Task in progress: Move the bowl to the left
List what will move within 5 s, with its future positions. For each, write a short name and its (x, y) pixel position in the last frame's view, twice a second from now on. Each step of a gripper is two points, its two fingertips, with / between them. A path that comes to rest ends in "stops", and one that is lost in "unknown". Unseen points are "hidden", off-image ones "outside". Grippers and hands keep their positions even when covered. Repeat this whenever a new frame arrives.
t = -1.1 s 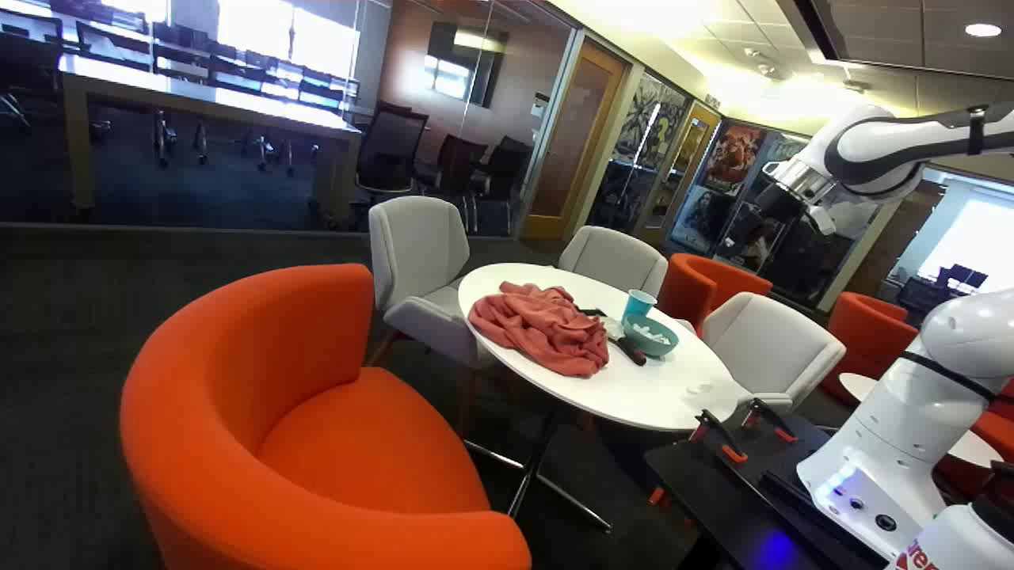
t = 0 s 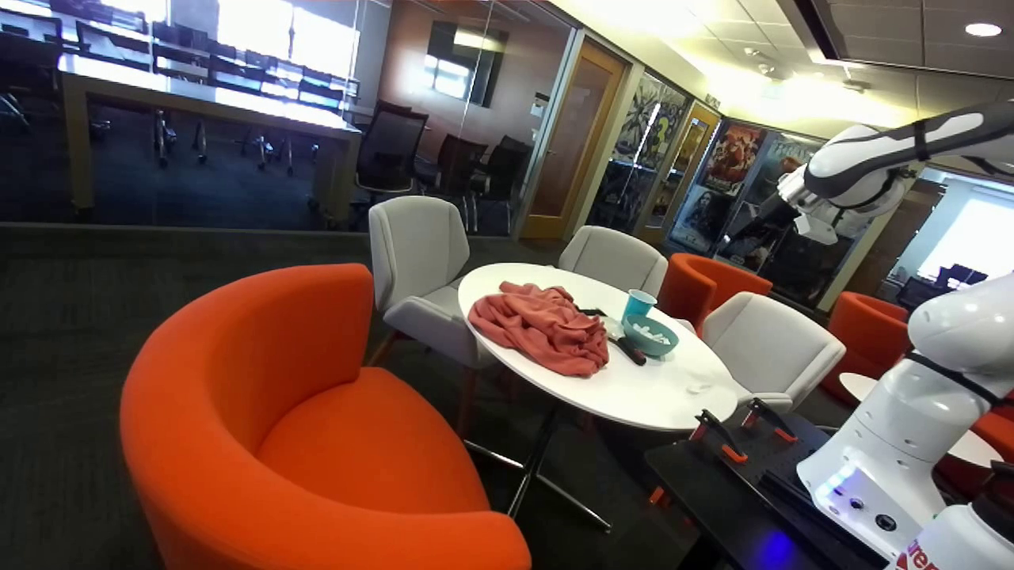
teal bowl with white pieces: (650, 337) (650, 337) (650, 337) (650, 337) (650, 337) (650, 337) (650, 337) (649, 336) (650, 330) (661, 328) (672, 335)
gripper: (739, 254)/(720, 249) (735, 280)/(712, 274) (720, 300)/(696, 294) (710, 317)/(686, 311) (708, 318)/(683, 312) (691, 330)/(667, 323) (686, 340)/(665, 333) (676, 340)/(669, 338) (672, 335)/(671, 334) (683, 329)/(682, 329) (691, 330)/(690, 330)

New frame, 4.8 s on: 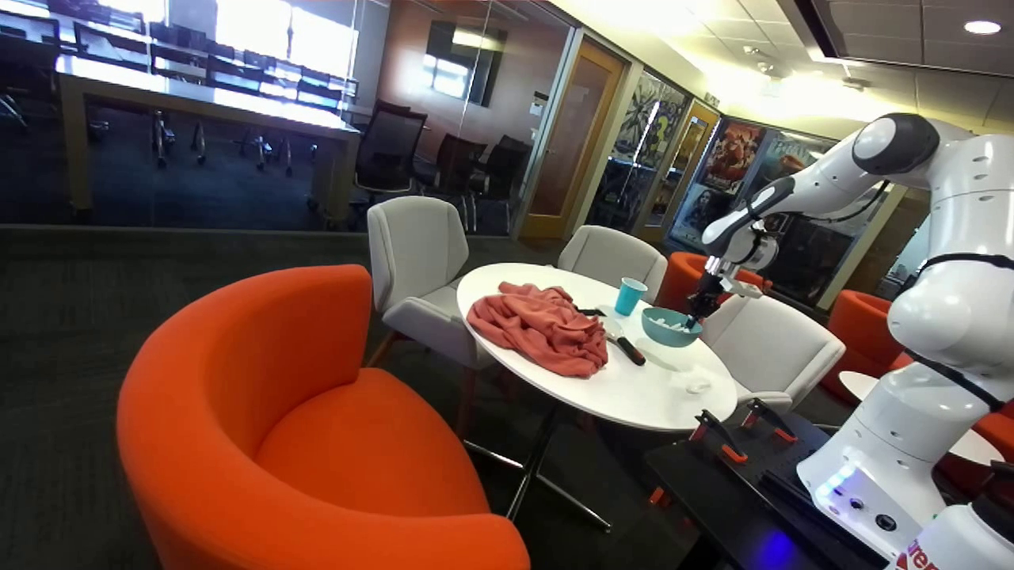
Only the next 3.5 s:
teal bowl with white pieces: (672, 328) (673, 346) (665, 361) (656, 375) (652, 379) stops
gripper: (690, 327)/(689, 327) (685, 339)/(685, 339) (668, 352)/(668, 353) (656, 359)/(656, 360) (653, 360)/(653, 361) (653, 352)/(654, 360) (663, 326)/(663, 332) (692, 309)/(689, 314)

